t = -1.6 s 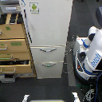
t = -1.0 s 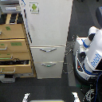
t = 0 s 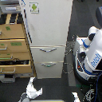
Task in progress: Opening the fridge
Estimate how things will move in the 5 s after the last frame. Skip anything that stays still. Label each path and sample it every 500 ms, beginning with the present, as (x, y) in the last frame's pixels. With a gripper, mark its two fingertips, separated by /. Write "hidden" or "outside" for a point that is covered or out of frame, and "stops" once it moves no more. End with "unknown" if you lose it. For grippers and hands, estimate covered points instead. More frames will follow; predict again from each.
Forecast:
robot's right gripper: (36, 78)/(42, 85) (37, 69)/(43, 75) (35, 62)/(42, 66) (33, 54)/(40, 57) (33, 48)/(40, 50) (31, 43)/(39, 44) (30, 37)/(37, 37) (29, 34)/(36, 34) (25, 32)/(33, 33) (25, 30)/(33, 31) (25, 30)/(33, 31)

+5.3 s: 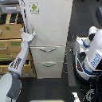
white fridge door: (47, 22) (47, 22) (47, 22) (47, 22) (47, 22) (46, 22) (46, 23) (45, 27) (49, 33) (54, 36) (60, 39)
robot's right gripper: (25, 30)/(32, 31) (23, 27)/(30, 28) (23, 28)/(29, 29) (25, 32)/(28, 32) (26, 33)/(27, 33) (26, 33)/(27, 33) (26, 37)/(28, 37) (30, 46)/(32, 47) (36, 59)/(36, 59) (66, 74)/(66, 74) (43, 66)/(44, 70)

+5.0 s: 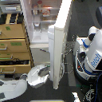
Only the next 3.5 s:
white fridge door: (60, 39) (63, 39) (67, 40) (67, 40) (72, 39) (81, 38) (85, 35) (86, 34)
robot's right gripper: (43, 66)/(44, 70) (31, 57)/(35, 63) (36, 51)/(42, 57) (45, 46)/(51, 52) (56, 49)/(62, 56) (74, 53)/(81, 67) (91, 63)/outside (64, 62)/(72, 77)

